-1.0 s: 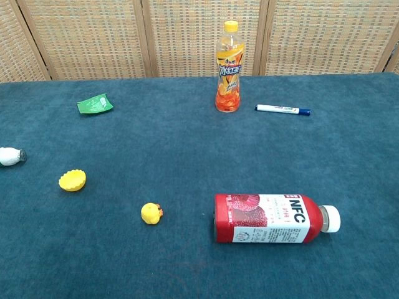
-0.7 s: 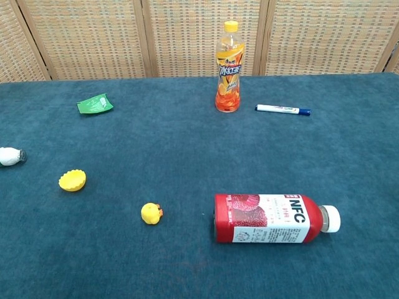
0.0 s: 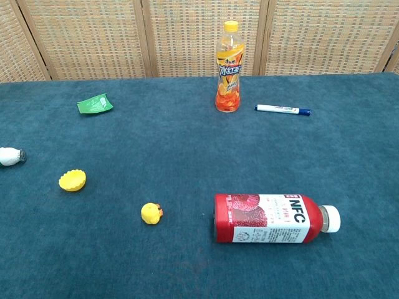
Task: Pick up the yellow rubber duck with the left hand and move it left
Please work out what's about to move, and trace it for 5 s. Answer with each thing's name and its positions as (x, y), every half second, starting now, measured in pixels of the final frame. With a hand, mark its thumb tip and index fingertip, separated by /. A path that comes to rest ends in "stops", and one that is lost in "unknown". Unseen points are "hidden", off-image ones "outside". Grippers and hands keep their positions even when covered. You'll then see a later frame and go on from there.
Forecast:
yellow rubber duck: (152, 213) (152, 213) (152, 213) (152, 213) (152, 213) (152, 212) (131, 192) (87, 165) (50, 160) (57, 168) (69, 172)
five-fingered robot hand: outside (28, 188)/(60, 135) (112, 206)/(135, 170) (133, 219)/(153, 189) (142, 223)/(159, 196) (147, 224)/(156, 203) (127, 203)/(135, 183) (84, 174)/(91, 155) (47, 169)/(54, 150) (54, 178)/(60, 159) (65, 181)/(73, 163)

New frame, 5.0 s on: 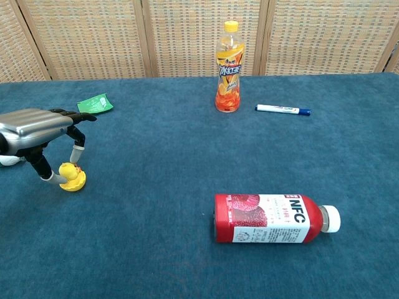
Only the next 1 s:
five-fingered robot hand: (65, 181)/(73, 163) (66, 182)/(81, 159) (59, 168)/(87, 119)

